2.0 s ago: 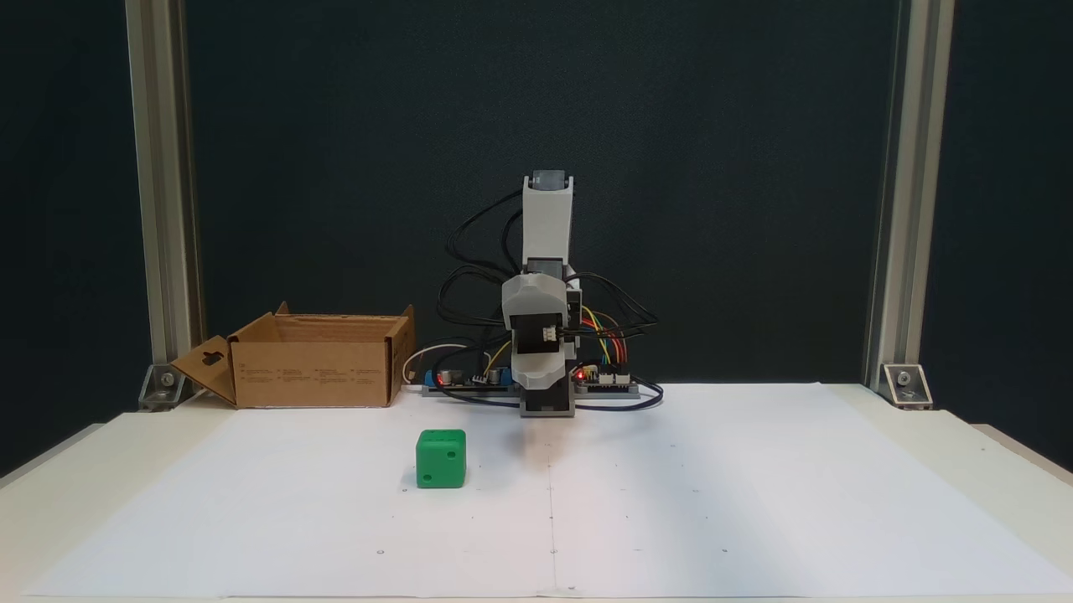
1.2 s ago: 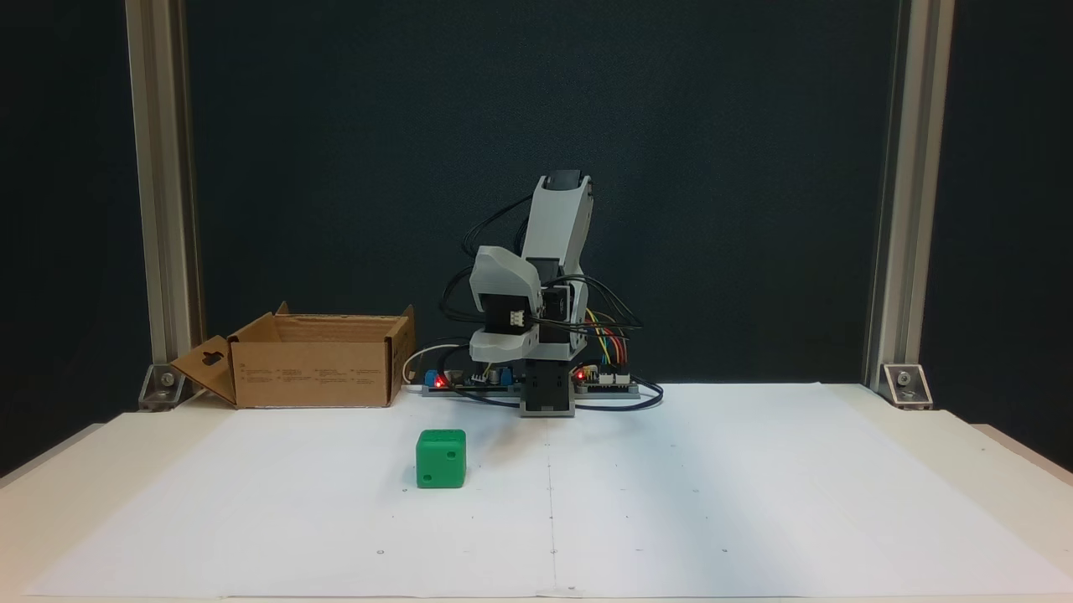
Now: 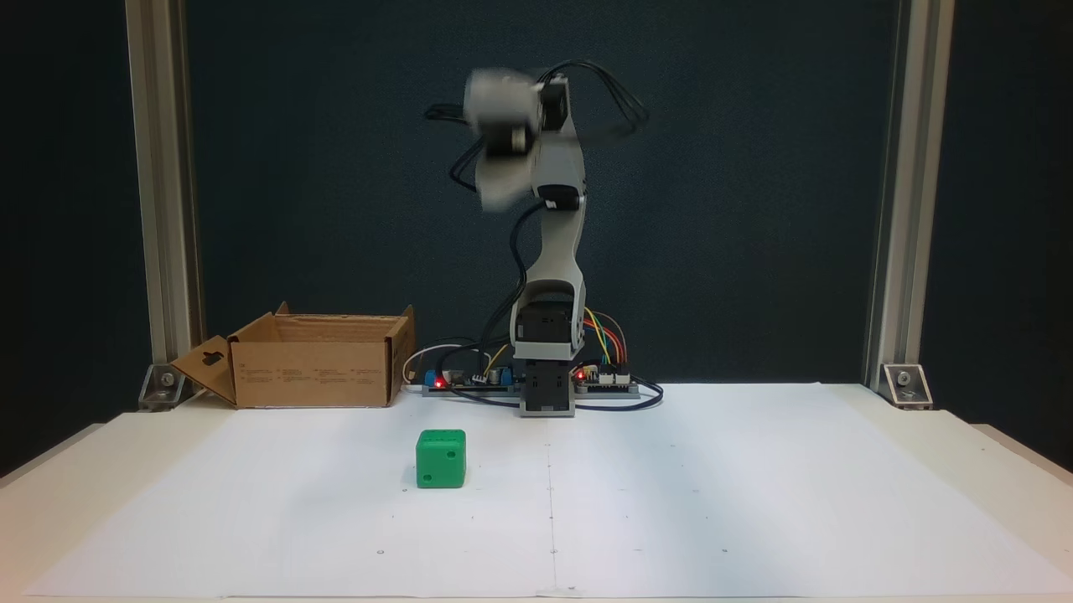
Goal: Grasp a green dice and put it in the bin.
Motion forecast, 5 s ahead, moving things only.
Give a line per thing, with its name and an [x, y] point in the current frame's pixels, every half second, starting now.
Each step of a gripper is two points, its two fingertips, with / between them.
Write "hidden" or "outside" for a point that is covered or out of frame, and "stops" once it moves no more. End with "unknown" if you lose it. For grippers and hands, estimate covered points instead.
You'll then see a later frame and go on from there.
gripper: [483, 68]/[497, 148] [492, 288]/[516, 303] [472, 309]/[511, 315] [387, 336]/[450, 335] [400, 357]/[461, 350] [404, 396]/[464, 384] [406, 415]/[468, 406] [400, 414]/[464, 406] [392, 436]/[457, 429] [390, 455]/[455, 447] [382, 477]/[448, 468]

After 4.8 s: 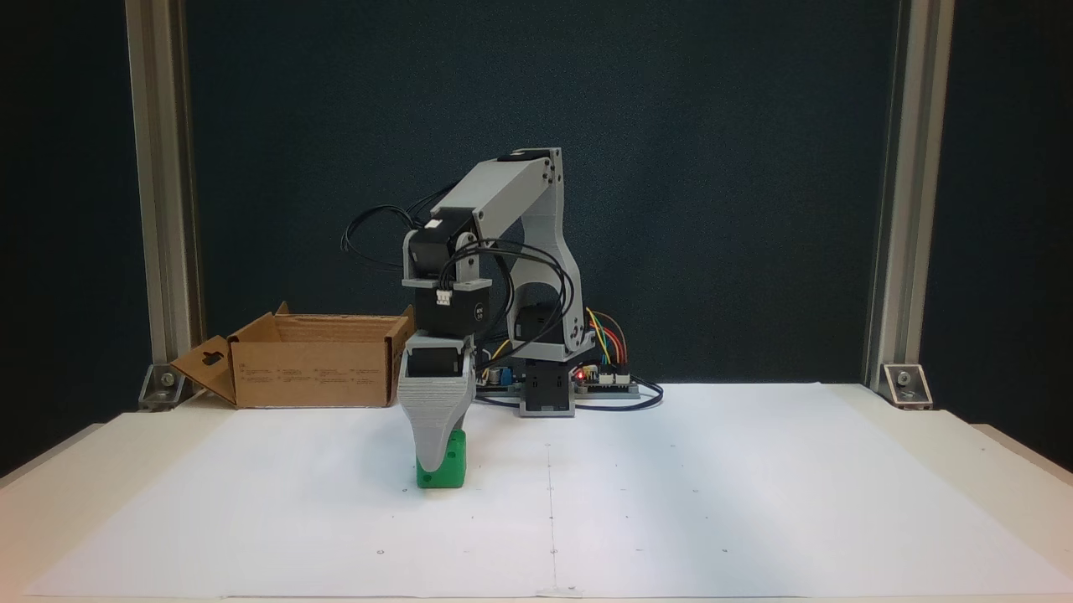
green dice: [441, 459] [443, 457] [437, 427] [398, 310] [357, 297] [316, 283] [299, 318] hidden hidden hidden hidden
gripper: [383, 467]/[449, 459] [389, 489]/[448, 479] [422, 483]/[452, 478] [352, 282]/[385, 300] [241, 235]/[272, 255] [253, 246]/[271, 261] [266, 310]/[283, 319] [263, 321]/[298, 336] [241, 115]/[283, 175] [438, 329]/[471, 362] [510, 346]/[525, 392]

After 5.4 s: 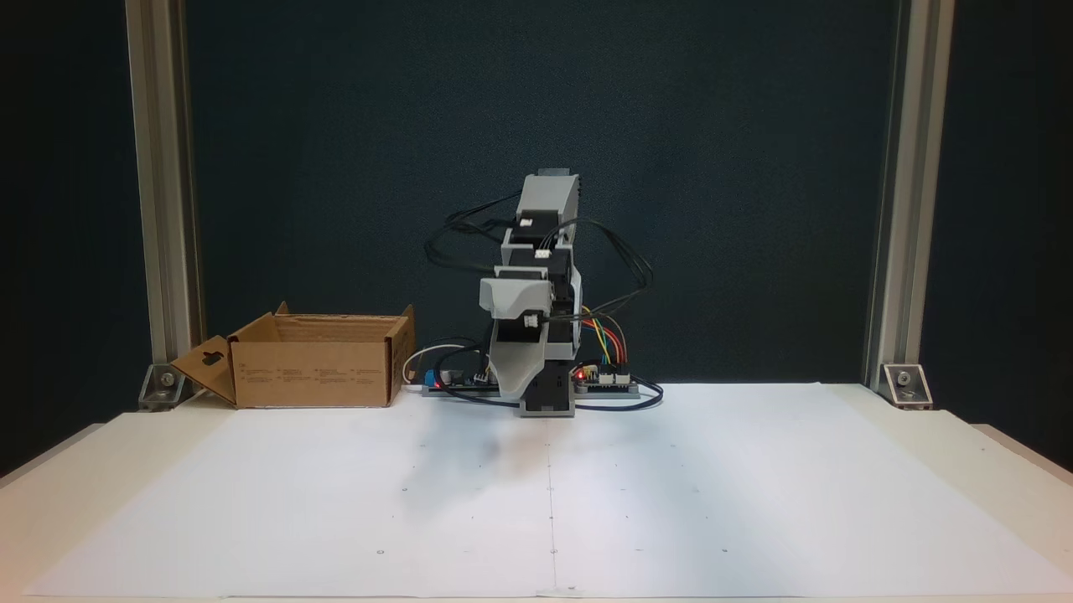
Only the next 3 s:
gripper: [510, 274]/[521, 342] [503, 219]/[511, 294] [522, 203]/[529, 278] [525, 219]/[531, 292] [525, 240]/[532, 312] [527, 225]/[533, 295] [527, 225]/[533, 294]

